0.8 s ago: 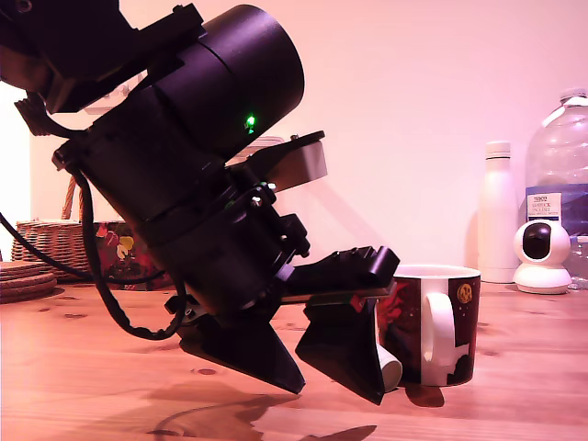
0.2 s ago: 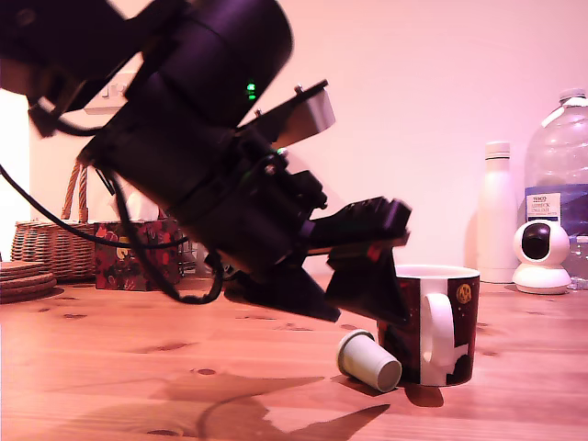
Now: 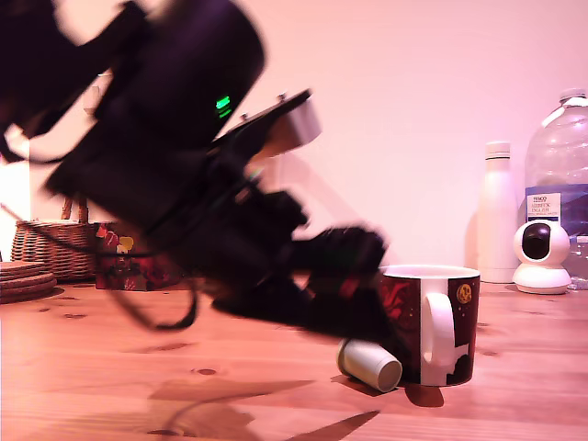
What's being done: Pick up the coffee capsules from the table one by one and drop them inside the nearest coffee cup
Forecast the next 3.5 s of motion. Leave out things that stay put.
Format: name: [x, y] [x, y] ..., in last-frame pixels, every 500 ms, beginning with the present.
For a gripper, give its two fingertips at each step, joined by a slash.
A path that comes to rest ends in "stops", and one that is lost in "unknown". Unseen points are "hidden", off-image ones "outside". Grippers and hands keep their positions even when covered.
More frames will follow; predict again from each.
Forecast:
pale green coffee capsule: [369, 361] [369, 361] [369, 361] [369, 361] hidden [372, 356] [363, 358] [349, 314]
gripper: [332, 327]/[394, 336] [317, 320]/[372, 332] [325, 323]/[380, 335] [345, 344]/[400, 359] [349, 359]/[405, 376] [353, 367]/[400, 382] [352, 371]/[389, 383] [327, 360]/[363, 373]

